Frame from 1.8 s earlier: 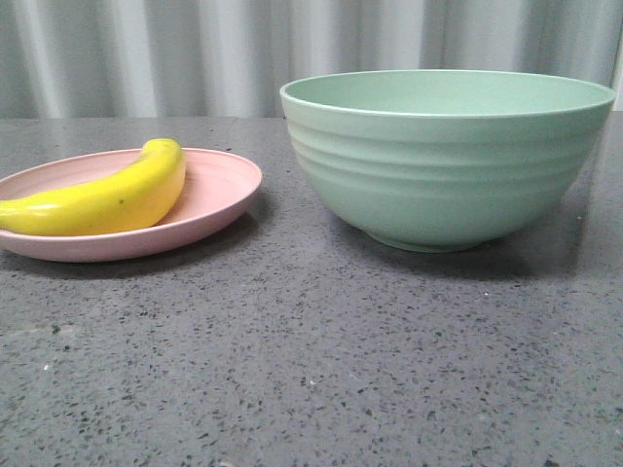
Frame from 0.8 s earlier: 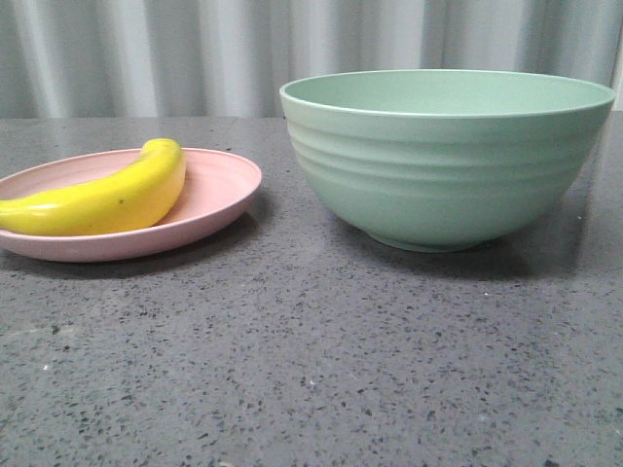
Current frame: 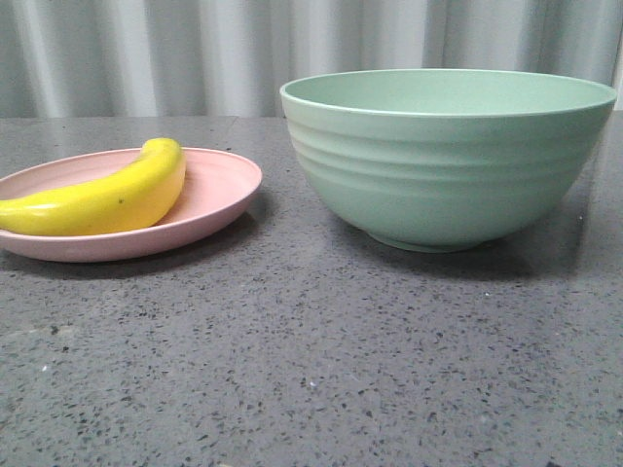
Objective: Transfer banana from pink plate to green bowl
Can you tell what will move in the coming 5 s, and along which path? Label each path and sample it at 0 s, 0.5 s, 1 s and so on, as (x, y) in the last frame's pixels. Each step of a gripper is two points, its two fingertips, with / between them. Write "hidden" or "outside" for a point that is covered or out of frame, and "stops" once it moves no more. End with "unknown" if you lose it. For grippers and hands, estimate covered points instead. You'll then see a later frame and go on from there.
yellow banana: (107, 198) (107, 198) (107, 198) (107, 198) (107, 198) (109, 197) (108, 196) (105, 195) (161, 80) (243, 53) (311, 53)
left black gripper: outside outside outside outside outside (133, 179)/(82, 177) (140, 196)/(84, 186) (149, 218)/(88, 197) (232, 93)/(159, 71) (341, 59)/(248, 39) (429, 55)/(318, 35)

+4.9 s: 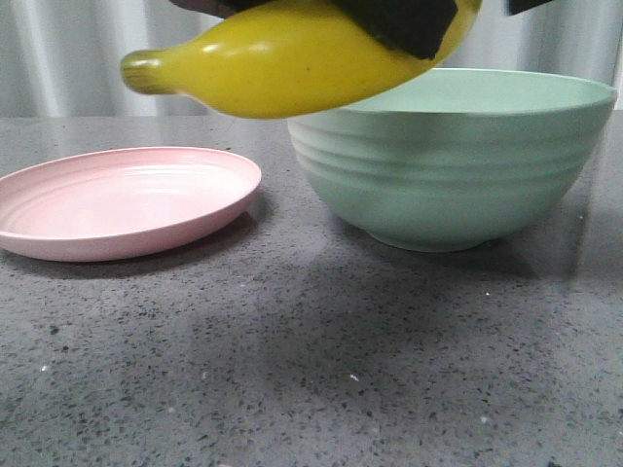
yellow banana: (311, 54) (310, 49) (337, 49) (419, 41) (445, 88) (489, 103) (512, 110) stops
green ribbed bowl: (447, 156) (447, 156) (447, 156) (447, 156) (435, 154) stops
right black gripper: outside (399, 19)/(450, 32) outside outside (381, 27)/(488, 27) outside outside outside outside outside outside

